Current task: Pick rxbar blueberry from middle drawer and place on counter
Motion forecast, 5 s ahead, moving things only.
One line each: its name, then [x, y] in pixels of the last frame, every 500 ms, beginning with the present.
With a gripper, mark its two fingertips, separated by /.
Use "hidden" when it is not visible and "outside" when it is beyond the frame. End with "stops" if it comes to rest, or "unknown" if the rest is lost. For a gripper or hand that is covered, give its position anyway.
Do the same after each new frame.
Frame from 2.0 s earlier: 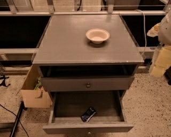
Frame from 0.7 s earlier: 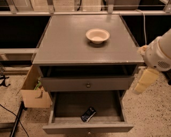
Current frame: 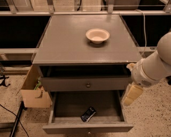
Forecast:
robot gripper with yellow fingers: [124, 105]/[127, 66] [124, 107]/[127, 69] [121, 111]/[125, 77] [117, 114]/[121, 82] [113, 119]/[117, 89] [112, 120]/[114, 91] [111, 121]/[111, 93] [108, 121]/[108, 94] [106, 122]/[106, 95] [104, 120]/[104, 97] [101, 113]/[101, 102]

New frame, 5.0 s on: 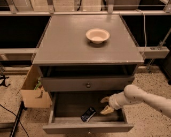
robot gripper with yellow fingers: [101, 113]/[101, 102] [99, 114]/[98, 104] [99, 119]/[96, 104] [97, 119]/[94, 105] [95, 120]/[92, 105] [95, 120]/[92, 106] [95, 121]/[92, 105] [94, 121]/[91, 105] [92, 121]/[90, 105] [91, 121]/[89, 106] [91, 121]/[88, 106]

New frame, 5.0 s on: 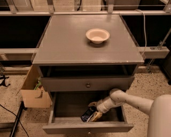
dark blue snack bar: [88, 115] [88, 115] [88, 116] [90, 116] [92, 115] [93, 113] [93, 113] [93, 113] stops
robot gripper with yellow fingers: [91, 121]/[88, 106] [90, 119]/[89, 108] [90, 118]/[89, 109] [91, 118]/[91, 110] [93, 117]/[94, 109] [93, 116]/[95, 108] stops

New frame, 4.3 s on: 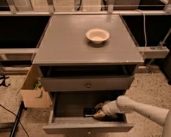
robot gripper with yellow fingers: [94, 116]/[95, 108] [93, 116]/[94, 107] [93, 115]/[94, 107] [92, 116]/[93, 106] [91, 117]/[93, 106] [90, 117]/[92, 106] [90, 117]/[91, 107] [90, 117]/[91, 108] [90, 117]/[90, 108] [91, 114]/[91, 106] [90, 114]/[91, 105]

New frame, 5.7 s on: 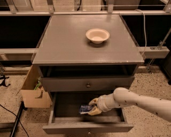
dark blue snack bar: [89, 109] [88, 104] [87, 99] [87, 96] [87, 94] [89, 90] [93, 83] [92, 83] [90, 78] [89, 71] [90, 60]
robot gripper with yellow fingers: [88, 113]/[89, 104] [87, 108]/[88, 99] [87, 104]/[88, 93] [86, 100]/[88, 90] [87, 99]/[88, 88] [89, 95]/[90, 84] [92, 88]/[94, 77] [92, 87]/[93, 76] [90, 83]/[92, 72] [89, 76]/[90, 64] [89, 64]/[91, 53]

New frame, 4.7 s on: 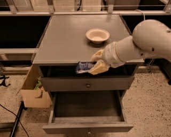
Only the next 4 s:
dark blue snack bar: [89, 67] [90, 56] [90, 50] [90, 48] [91, 50] [91, 51] stops
robot gripper with yellow fingers: [88, 72]/[90, 60] [89, 60]/[92, 50] [89, 54]/[92, 44] [89, 51]/[92, 43] [90, 52]/[93, 44] [90, 53]/[94, 46] stops

